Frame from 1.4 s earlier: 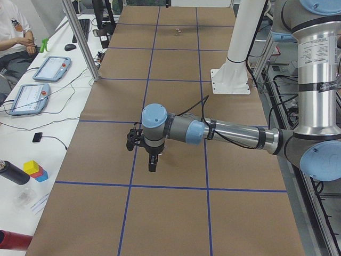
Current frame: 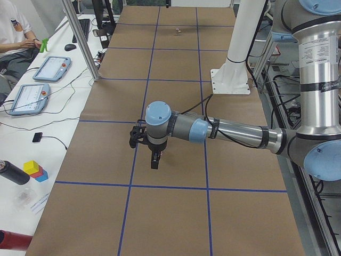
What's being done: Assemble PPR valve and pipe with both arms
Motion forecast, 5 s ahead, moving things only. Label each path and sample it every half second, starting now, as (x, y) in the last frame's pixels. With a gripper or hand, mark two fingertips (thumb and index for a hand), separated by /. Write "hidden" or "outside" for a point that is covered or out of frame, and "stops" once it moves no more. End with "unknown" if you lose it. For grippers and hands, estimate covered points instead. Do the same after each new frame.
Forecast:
white PPR valve: (159, 148) (159, 148) (159, 148) (159, 148) (159, 148) (159, 148) (159, 148) (159, 140) (157, 122) (156, 104) (157, 93)
robot's left gripper: (155, 167)/(158, 149) (154, 158)/(157, 141) (152, 144)/(154, 130) (152, 147)/(155, 134) (156, 150)/(158, 137) (158, 153)/(160, 140) (158, 153)/(160, 141) (158, 149)/(159, 143) (159, 138)/(160, 133) (152, 107)/(152, 102) (159, 84)/(158, 80)

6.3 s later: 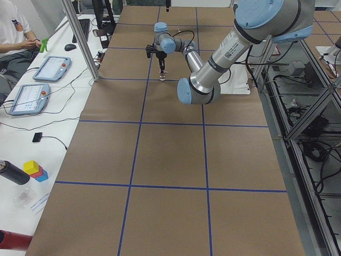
hand on the left: (34, 41)/(38, 45) (34, 41)/(38, 45) (34, 41)/(38, 45) (33, 42)/(37, 45) (33, 42)/(36, 46) (32, 52)/(35, 56) (32, 59)/(34, 62) stops
hand on the right: (37, 44)/(40, 48) (37, 44)/(40, 48) (37, 44)/(40, 48) (38, 43)/(41, 46) (39, 41)/(42, 44) (50, 33)/(53, 35) (55, 31)/(58, 32) (47, 38)/(50, 40) (40, 46)/(42, 49) (33, 52)/(36, 56) (33, 52)/(35, 56)
robot's left gripper: (162, 73)/(162, 70) (163, 74)/(162, 71) (163, 74)/(163, 71) (163, 74)/(163, 71) (164, 75)/(163, 69) (164, 73)/(163, 65) (165, 79)/(165, 69) (162, 96)/(164, 86) (162, 101)/(165, 91) stops
robot's right gripper: (168, 11)/(168, 7) (168, 11)/(168, 7) (168, 11)/(168, 7) (168, 11)/(168, 7) (168, 11)/(168, 7) (167, 12)/(167, 8) (166, 18)/(167, 14) (171, 29)/(171, 24) (177, 30)/(176, 26) stops

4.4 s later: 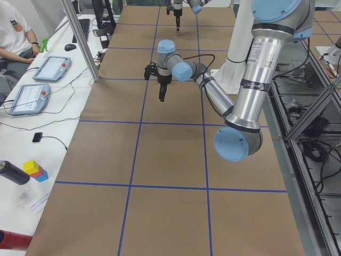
small metal pipe fitting: (178, 31) (178, 31) (178, 32) (177, 33) (174, 33) (163, 35) (159, 43) (155, 52) hidden hidden hidden
hand on the left: (33, 59)/(35, 62) (33, 58)/(35, 62) (33, 58)/(35, 62) (33, 58)/(35, 62) (31, 52)/(33, 56) (22, 33)/(28, 37) (26, 40)/(31, 44) (31, 50)/(35, 54) (33, 55)/(36, 59) (33, 57)/(35, 60) (32, 58)/(35, 61)
hand on the right: (34, 52)/(36, 55) (33, 52)/(35, 56) (33, 52)/(35, 57) (33, 52)/(35, 57) (30, 48)/(31, 52) (22, 33)/(18, 36) (25, 39)/(23, 42) (30, 47)/(31, 51) (33, 51)/(34, 55) stops
robot's right gripper: (178, 30)/(178, 26) (178, 31)/(177, 27) (178, 31)/(177, 28) (177, 31)/(177, 29) (175, 31)/(175, 30) (163, 32)/(163, 31) (157, 40)/(158, 39) (154, 52)/(155, 50) (157, 59)/(158, 58) (159, 63)/(160, 62) (160, 64)/(161, 62)

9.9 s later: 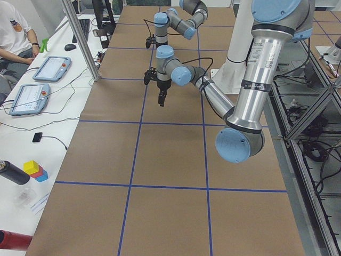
robot's left gripper: (162, 106)/(165, 95) (162, 106)/(165, 95) (159, 108)/(163, 97) (153, 125)/(160, 113) (155, 150)/(163, 135) (160, 165)/(166, 148) (161, 166)/(166, 149) (162, 171)/(167, 153) (162, 173)/(167, 155) stops
robot's right gripper: (162, 67)/(164, 61) (163, 53)/(165, 47) (160, 40)/(161, 34) (159, 25)/(158, 20) (164, 11)/(163, 6) (170, 8)/(169, 3) (171, 7)/(171, 3) (171, 7)/(170, 3) (170, 7)/(169, 3) stops

